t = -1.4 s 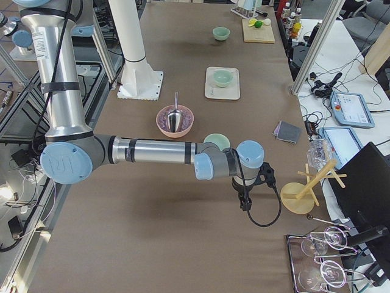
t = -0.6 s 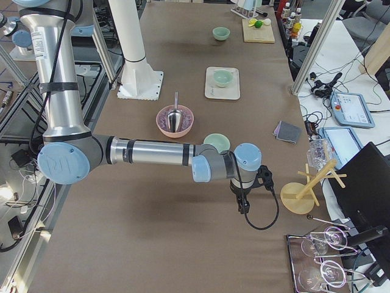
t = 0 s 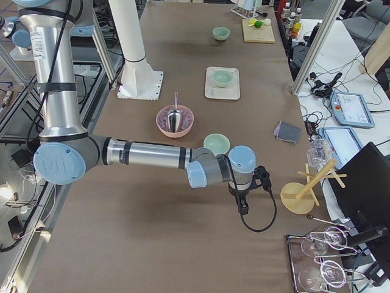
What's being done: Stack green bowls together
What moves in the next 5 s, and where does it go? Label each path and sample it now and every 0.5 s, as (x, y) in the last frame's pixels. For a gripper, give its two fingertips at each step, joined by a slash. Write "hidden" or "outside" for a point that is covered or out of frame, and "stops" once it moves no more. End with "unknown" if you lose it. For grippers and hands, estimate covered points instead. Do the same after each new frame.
light green bowl: (216, 145) (216, 145) (216, 145) hidden (216, 145) (216, 145) (216, 144) (219, 137) (226, 114) (234, 91) (233, 79)
right gripper: (243, 215)/(243, 211) (243, 208)/(243, 204) (244, 201)/(243, 197) (242, 186)/(242, 182) (234, 163)/(234, 159) (229, 158)/(229, 154) (225, 157)/(225, 153) (224, 149)/(223, 146) (229, 125)/(229, 122) (234, 101)/(234, 99) (232, 88)/(232, 85)
left gripper: outside outside outside outside (221, 7)/(221, 5) (222, 7)/(222, 5) (223, 8)/(223, 5) (224, 11)/(224, 8) (223, 20)/(223, 17) (221, 29)/(221, 26) (224, 31)/(224, 28)

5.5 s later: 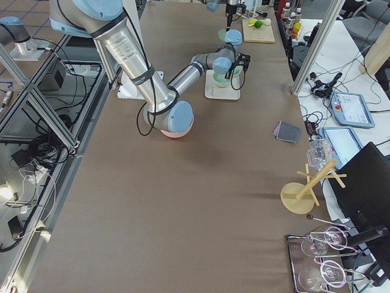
light green bowl: (230, 70) (228, 72) (225, 75) stops
light green bowl: (227, 35) (230, 37) (233, 40) (232, 45) (229, 55) (224, 68) (223, 72) stops
right gripper: (227, 79)/(228, 76) (225, 81)/(225, 78) (222, 83)/(223, 80) (224, 86)/(224, 83) (230, 91)/(231, 88) (234, 98)/(234, 95) (236, 101)/(237, 98) (242, 113)/(242, 109) (256, 149)/(255, 146) (258, 175)/(258, 172) (260, 195)/(259, 191)
left gripper: (228, 31)/(228, 28) (230, 33)/(230, 31) (231, 35)/(231, 33) (231, 41)/(231, 39) (227, 50)/(227, 48) (225, 62)/(225, 60) (230, 59)/(229, 56) (234, 44)/(232, 40) (230, 16)/(229, 13) outside outside

